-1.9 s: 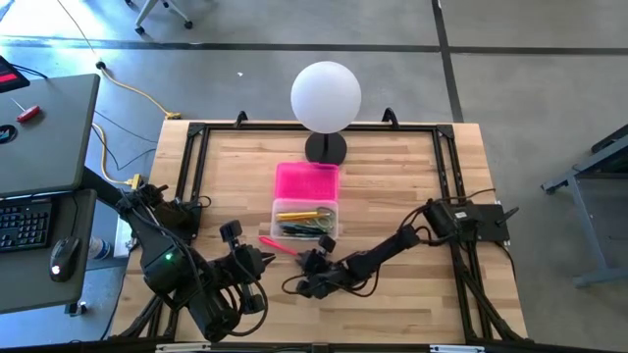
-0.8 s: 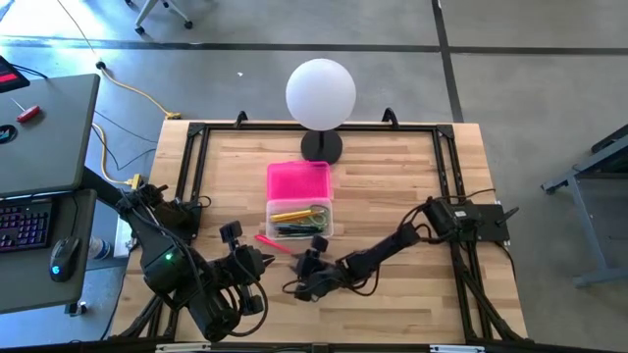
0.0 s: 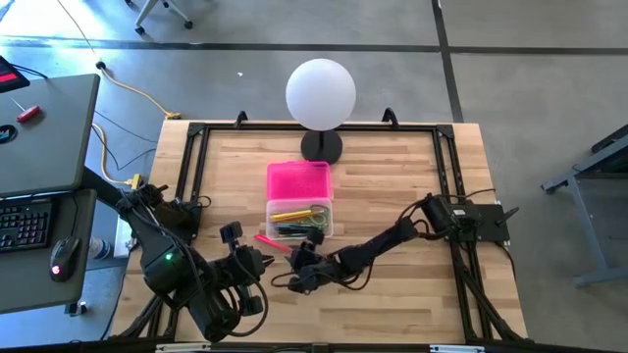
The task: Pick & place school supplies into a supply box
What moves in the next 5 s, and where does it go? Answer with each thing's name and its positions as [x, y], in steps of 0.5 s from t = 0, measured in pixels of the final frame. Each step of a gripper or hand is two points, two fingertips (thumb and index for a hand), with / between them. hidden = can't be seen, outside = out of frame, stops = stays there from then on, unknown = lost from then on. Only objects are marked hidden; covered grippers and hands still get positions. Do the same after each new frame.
pink pen: [276, 245] [276, 245] [273, 255] [278, 263] [283, 270] [286, 258] [289, 241] [294, 223] [297, 214] stops
robot's left gripper: [273, 255]/[274, 259] [273, 255]/[274, 259] [273, 256]/[274, 259] [273, 257]/[274, 261] [273, 258]/[274, 261] [273, 258]/[274, 261] [273, 258]/[274, 261] [273, 258]/[274, 261] [275, 250]/[276, 254] [249, 199]/[251, 202] [263, 187]/[263, 187]
robot's right gripper: [285, 257]/[288, 249] [286, 255]/[289, 248] [285, 259]/[286, 258] [298, 279]/[298, 278] [298, 285]/[298, 278] [299, 279]/[299, 278] [305, 247]/[305, 247] [313, 231]/[313, 228] [322, 223]/[323, 216] [349, 200]/[351, 194] [350, 194]/[352, 189]

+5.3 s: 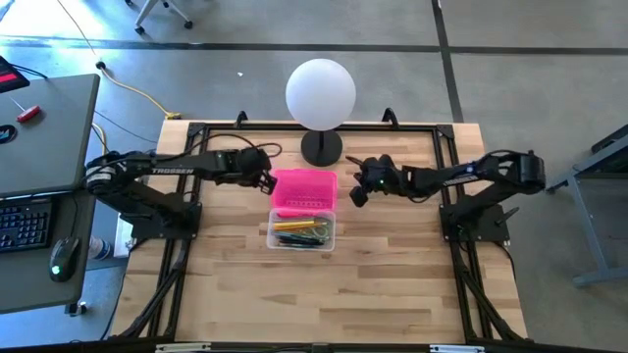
pink pen: [297, 214] [297, 214] [295, 216] [292, 222] [288, 229] [285, 235] [286, 234] [287, 233] [288, 231] [296, 230] hidden
supply box with pink lid: [303, 210] [303, 210] [301, 211] [298, 219] [294, 227] [290, 235] [292, 235] [294, 234] [294, 234] [298, 235] [307, 237]
robot's left gripper: [260, 177]/[260, 177] [268, 181]/[268, 181] [275, 180]/[275, 180] [273, 186]/[273, 186] [281, 187]/[281, 187] [269, 231]/[269, 231] [248, 277]/[248, 277] [261, 260]/[261, 260] [263, 257]/[264, 257] [268, 251]/[268, 251] [285, 244]/[285, 244]
robot's right gripper: [353, 178]/[353, 178] [339, 183]/[339, 183] [333, 187]/[333, 187] [330, 191]/[330, 191] [324, 207]/[324, 207] [342, 204]/[342, 204] [340, 202]/[340, 202] [332, 216]/[332, 216] [328, 216]/[328, 216] [322, 230]/[322, 230] [316, 237]/[316, 237]

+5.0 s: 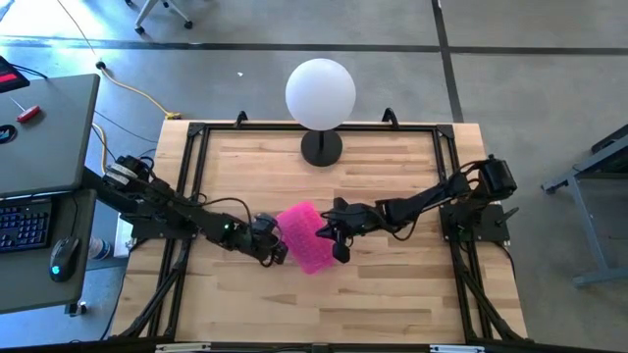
robot's left gripper: [285, 244]/[285, 244] [279, 244]/[279, 244] [282, 199]/[282, 199] [280, 215]/[281, 215] [277, 235]/[277, 235] [295, 223]/[295, 223] [298, 229]/[298, 230] [301, 227]/[301, 227] [258, 195]/[260, 198] [241, 219]/[241, 223] [242, 205]/[242, 208]
robot's right gripper: [316, 237]/[316, 237] [320, 257]/[320, 257] [326, 269]/[326, 269] [339, 253]/[339, 253] [351, 226]/[351, 226] [345, 218]/[345, 218] [338, 235]/[338, 235] [338, 229]/[338, 229] [388, 200]/[388, 200] [404, 210]/[404, 210] [410, 206]/[410, 206]

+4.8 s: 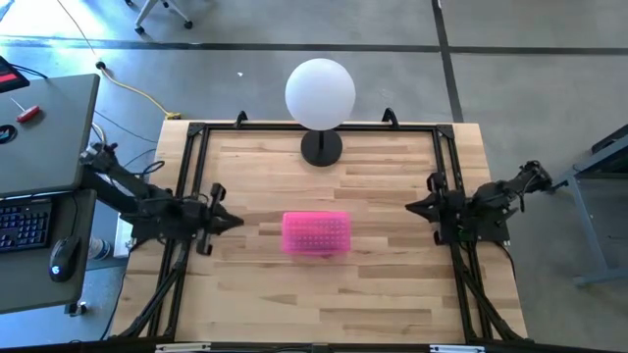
robot's left gripper: [243, 220]/[242, 224] [238, 200]/[238, 203] [248, 204]/[248, 207] stops

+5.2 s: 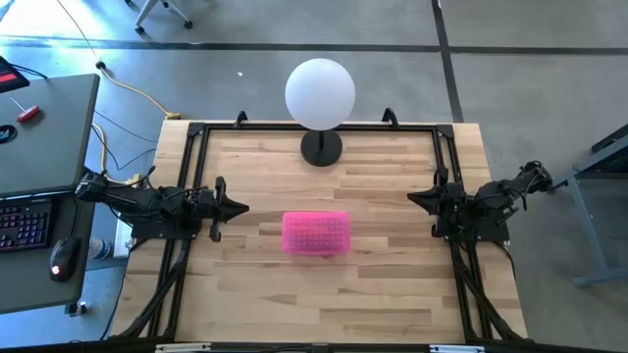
gloved hand: outside outside outside outside outside outside [9, 254]/[29, 248] [27, 252]/[49, 245] [44, 251]/[68, 242] [51, 250]/[76, 240] [51, 250]/[76, 240]

